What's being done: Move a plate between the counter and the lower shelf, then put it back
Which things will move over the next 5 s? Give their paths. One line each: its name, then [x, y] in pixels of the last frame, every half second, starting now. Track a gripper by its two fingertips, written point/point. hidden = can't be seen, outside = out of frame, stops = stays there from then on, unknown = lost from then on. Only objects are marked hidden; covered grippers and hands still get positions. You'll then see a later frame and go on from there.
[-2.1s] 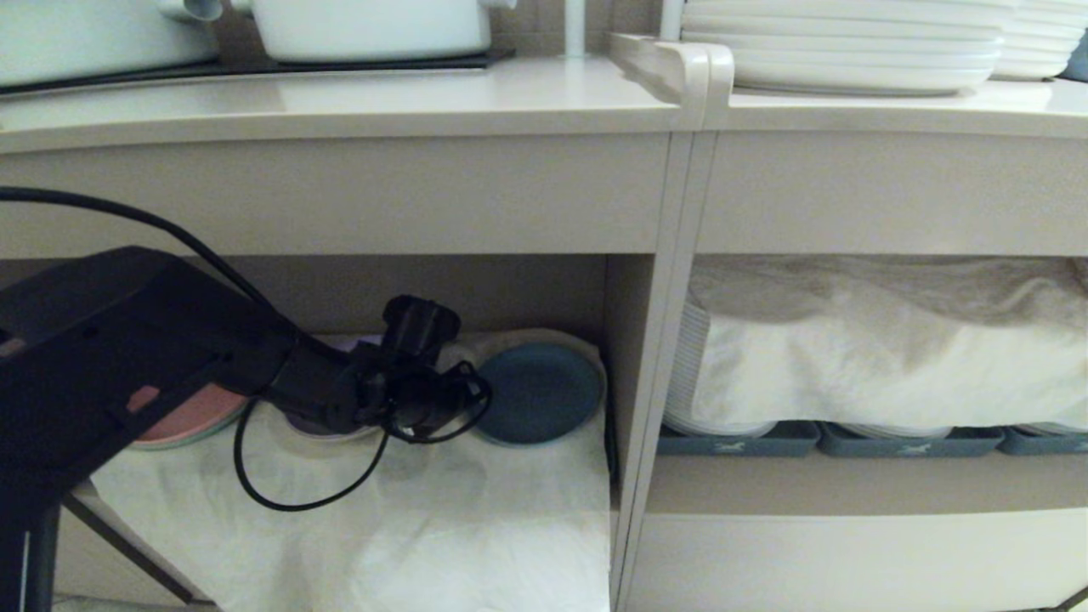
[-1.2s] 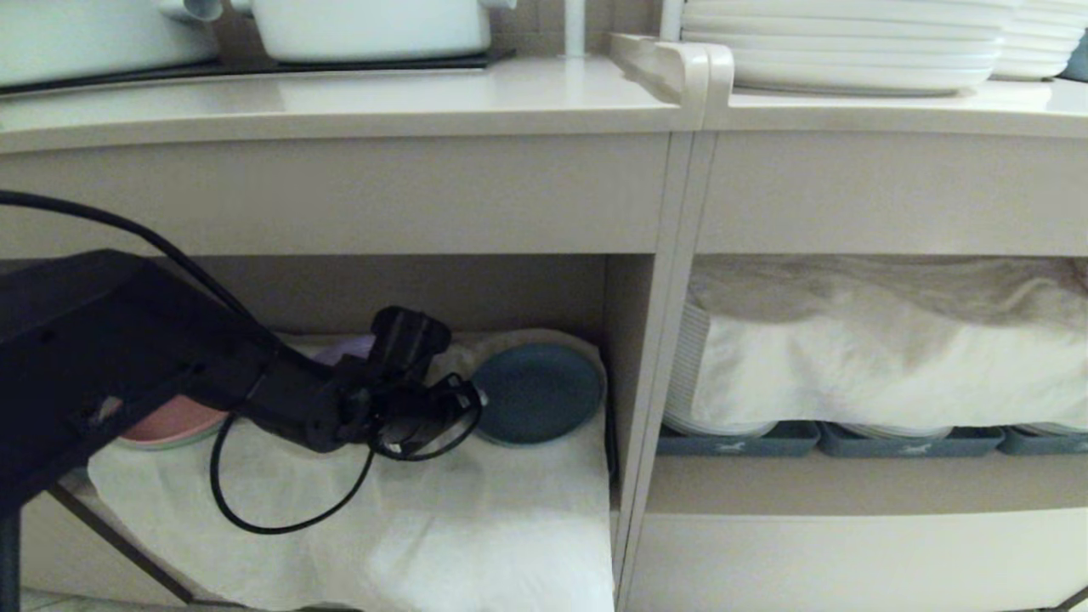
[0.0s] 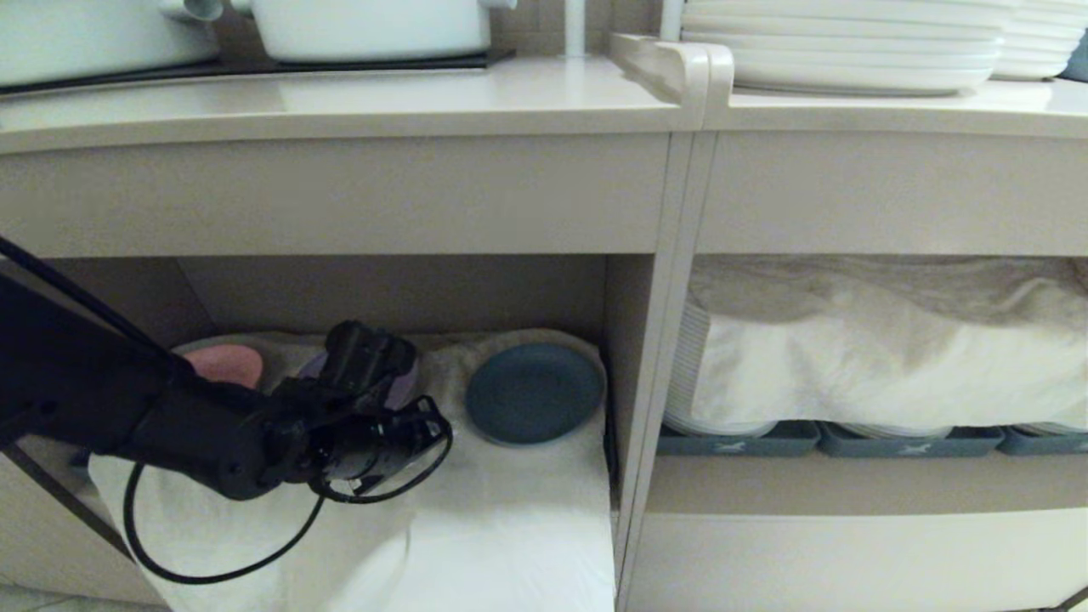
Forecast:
robot's left gripper: [412, 461]/[454, 431] [404, 483]/[406, 482] [364, 512]/[366, 511] [321, 536]/[324, 534] [287, 558]/[290, 557] [261, 550]/[264, 549] [199, 569]/[203, 568] [155, 591]/[159, 590] outside outside outside

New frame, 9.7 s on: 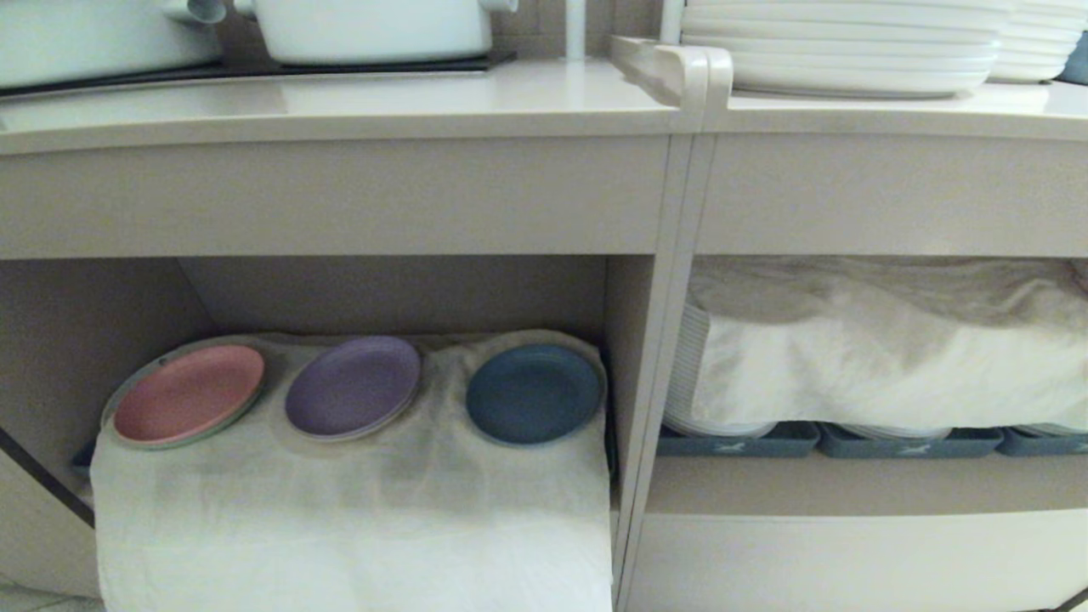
robot's left gripper: outside outside [216, 528]/[219, 530] [303, 575]/[304, 577] [357, 542]/[360, 543] [442, 487]/[444, 487] [464, 476]/[466, 475] [473, 461]/[475, 460] [470, 436]/[484, 433] [451, 439]/[500, 425] [452, 430]/[512, 412]

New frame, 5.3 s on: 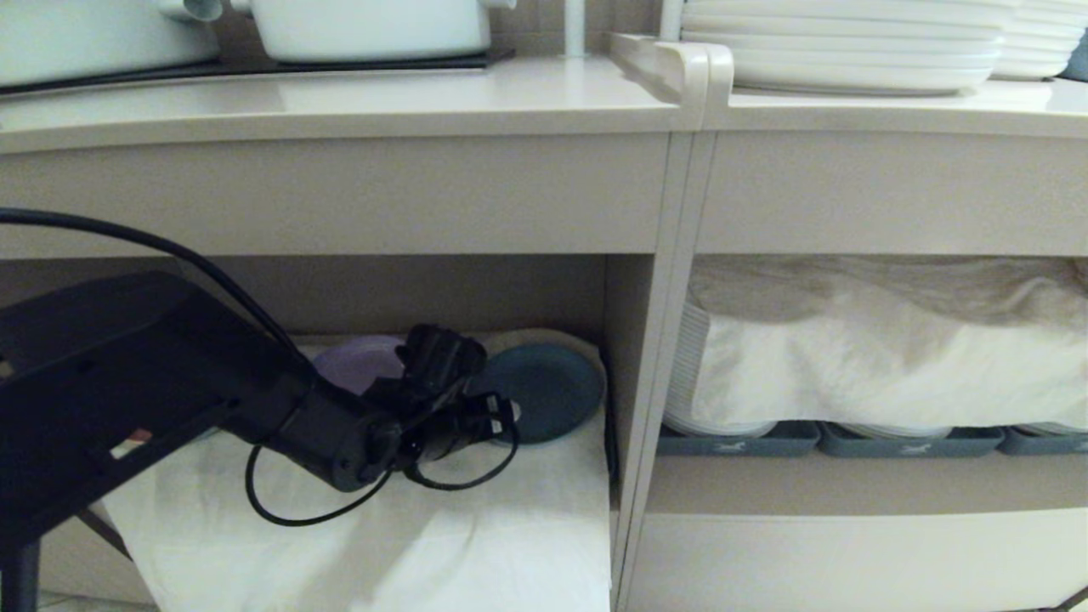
blue plate: [536, 393] [536, 393] [536, 393] [536, 393] [537, 392] [541, 379] [545, 369] [540, 372] [531, 376] [524, 387] [524, 410]
robot's left gripper: [455, 428]/[518, 410] [461, 426]/[525, 407] [470, 430]/[535, 412] [472, 430]/[537, 410] [473, 427]/[538, 409] [489, 422]/[523, 412] [502, 419]/[509, 417] [495, 421]/[501, 419] [484, 422]/[490, 420] [472, 434]/[478, 432] [462, 444]/[466, 442]

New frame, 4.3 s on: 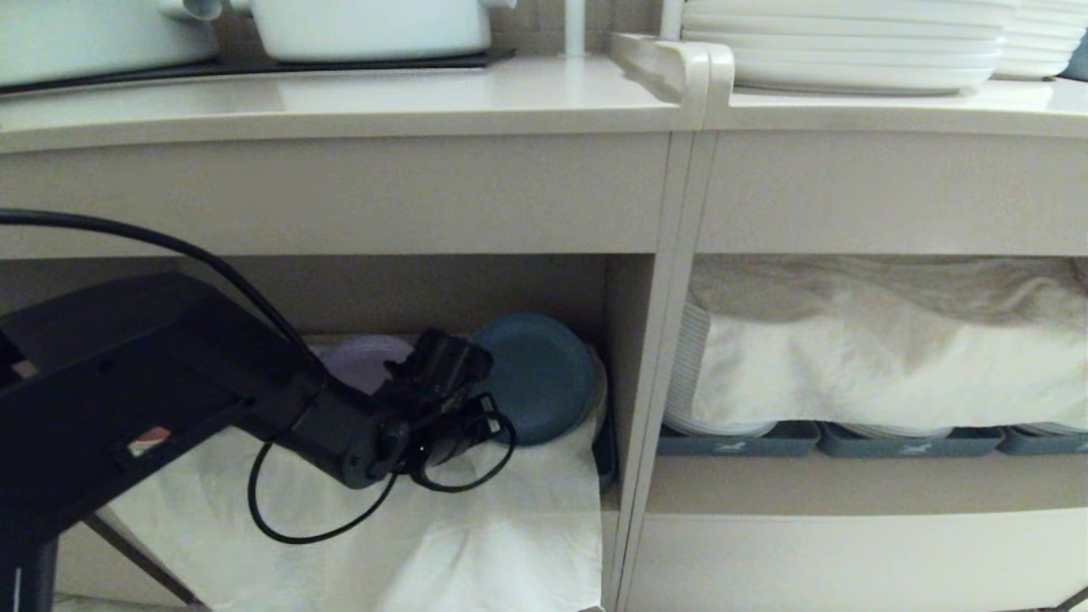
blue plate: [524, 379] [524, 402] [525, 425] [519, 448] [501, 467] [478, 487] [440, 510] [392, 524] [361, 538] [346, 556] [343, 563]
robot's left gripper: [476, 430]/[481, 428] [465, 441]/[470, 438] [457, 444]/[460, 442] [442, 461]/[446, 459] [420, 478]/[424, 476] [395, 494]/[399, 492] [346, 520]/[350, 518] [291, 528]/[296, 526] [257, 540]/[263, 538] [242, 563]/[247, 561] [240, 575]/[245, 572]

